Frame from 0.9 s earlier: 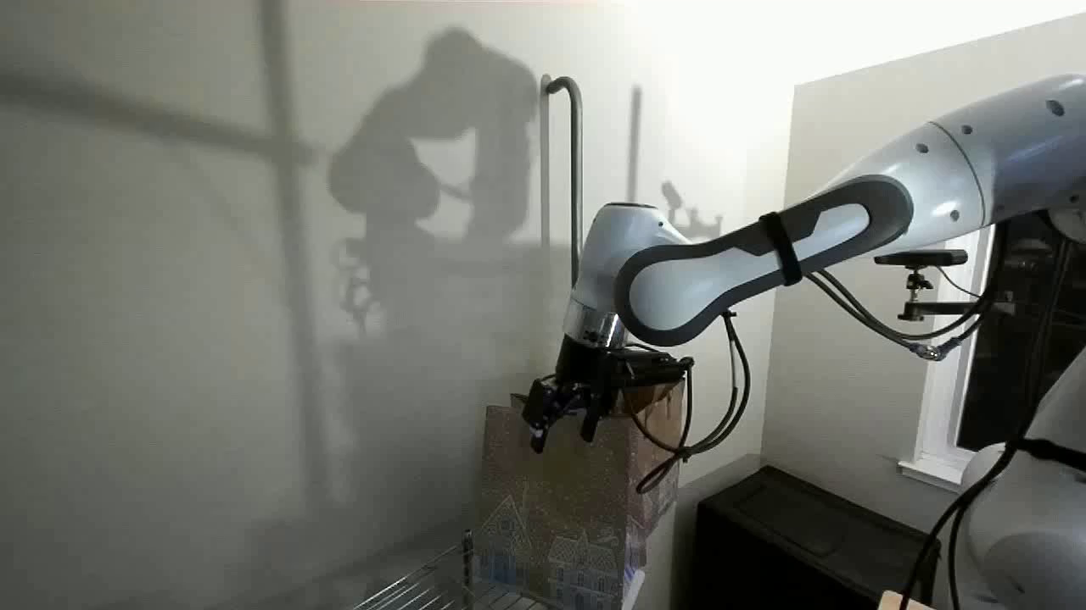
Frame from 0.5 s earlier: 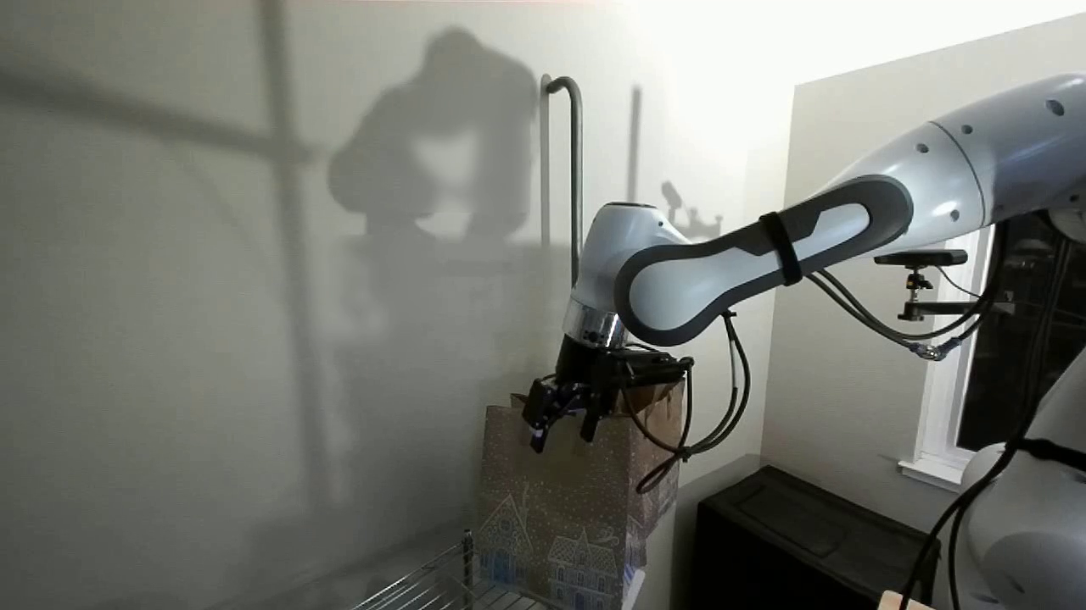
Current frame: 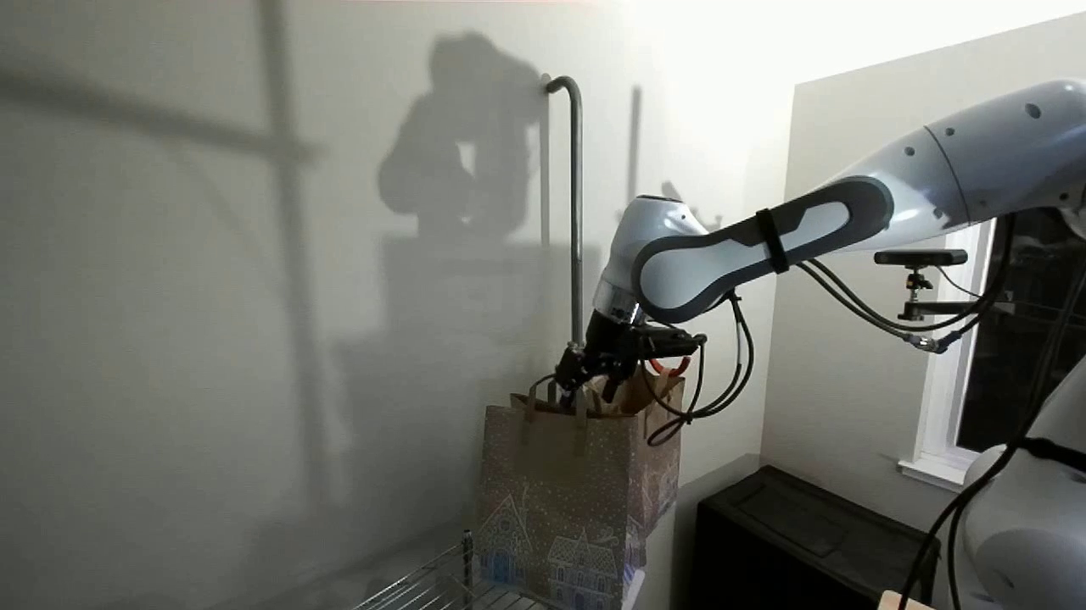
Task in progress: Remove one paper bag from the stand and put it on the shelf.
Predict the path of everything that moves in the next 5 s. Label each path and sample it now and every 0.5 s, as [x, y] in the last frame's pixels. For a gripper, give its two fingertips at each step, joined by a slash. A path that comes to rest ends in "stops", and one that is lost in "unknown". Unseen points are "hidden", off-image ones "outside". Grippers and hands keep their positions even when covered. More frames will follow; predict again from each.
brown paper bag with house print: [560, 508] [560, 508] [560, 508] [560, 508] [558, 509] [556, 511] [558, 510] [562, 499] [563, 479] [570, 477] [574, 485]
gripper: [604, 402]/[565, 408] [596, 400]/[563, 416] [587, 396]/[557, 410] [604, 380]/[587, 398] [591, 385]/[575, 405] [589, 381]/[574, 402] [584, 391]/[572, 406] [582, 395]/[579, 399] [581, 378]/[580, 378] stops

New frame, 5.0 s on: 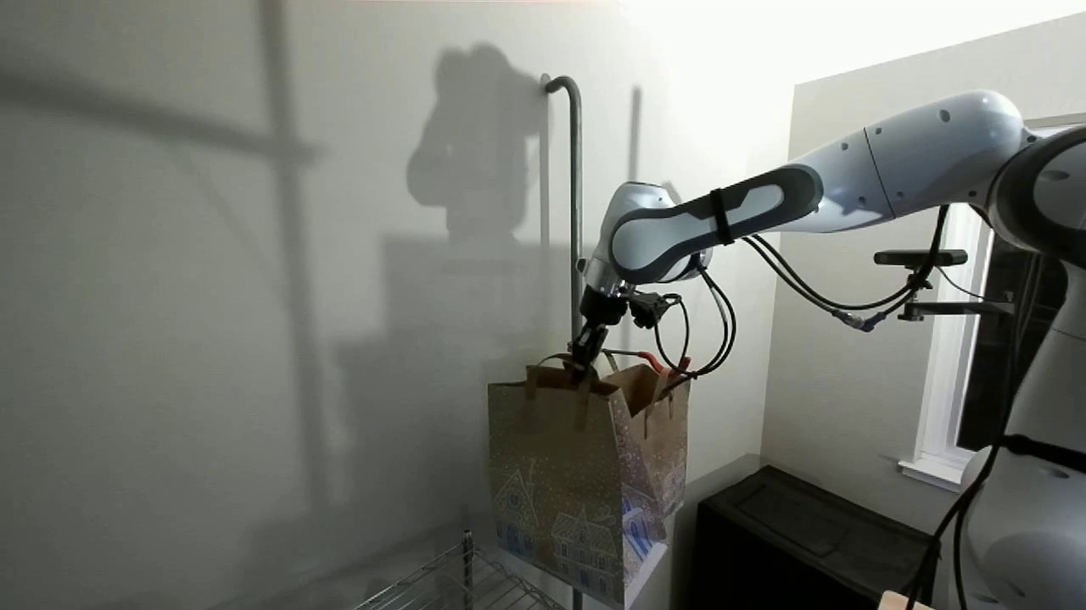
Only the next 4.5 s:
brown paper bag with house print: [574, 485] [548, 472] [556, 479] [567, 494] [567, 511] [551, 521] [505, 517] [463, 515] [445, 534] [443, 552]
gripper: [577, 380]/[577, 381] [562, 361]/[562, 362] [558, 378]/[557, 379] [573, 404]/[573, 405] [580, 414]/[580, 415] [552, 407]/[551, 408] [512, 398]/[511, 398] [469, 396]/[467, 396] [453, 403]/[449, 403] [460, 402]/[435, 407]

